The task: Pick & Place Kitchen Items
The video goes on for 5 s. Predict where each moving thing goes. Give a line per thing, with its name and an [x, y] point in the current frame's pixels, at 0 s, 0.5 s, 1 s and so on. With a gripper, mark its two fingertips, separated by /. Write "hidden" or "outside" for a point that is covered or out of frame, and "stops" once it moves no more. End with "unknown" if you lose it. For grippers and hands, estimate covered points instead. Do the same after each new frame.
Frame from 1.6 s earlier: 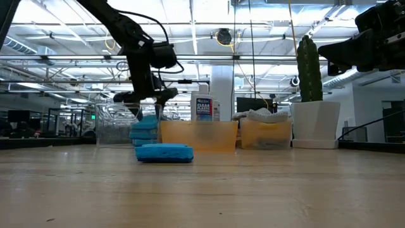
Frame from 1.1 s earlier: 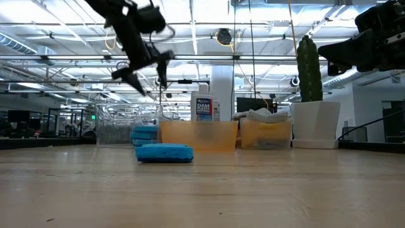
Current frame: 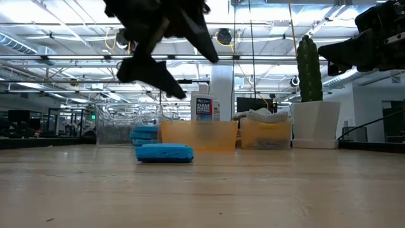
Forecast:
blue sponge: [164, 153] [163, 153] [162, 153] [156, 153] [125, 153] [118, 153] [118, 153] [127, 151] [124, 153] [125, 144] [148, 63]
robot's left gripper: [191, 95]/[220, 58] [130, 147]/[169, 128] [145, 126]/[186, 106] [174, 144]/[216, 117] [135, 136]/[181, 120] [96, 128]/[145, 125] [102, 147]/[151, 141] [114, 160]/[163, 152] [114, 172]/[161, 168] [119, 155]/[143, 154] [150, 65]/[161, 59]

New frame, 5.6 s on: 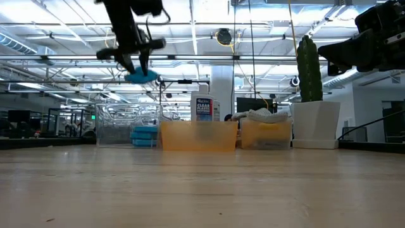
blue sponge: [142, 76] [147, 124] stops
robot's left gripper: [141, 78]/[150, 76] [148, 121]/[160, 119] [147, 104]/[165, 98] [144, 34]/[153, 11] [115, 31]/[121, 6] [130, 11]/outside [107, 14]/outside [107, 31]/[87, 5] [104, 38]/[84, 15] [105, 60]/[87, 42] [105, 60]/[87, 42]

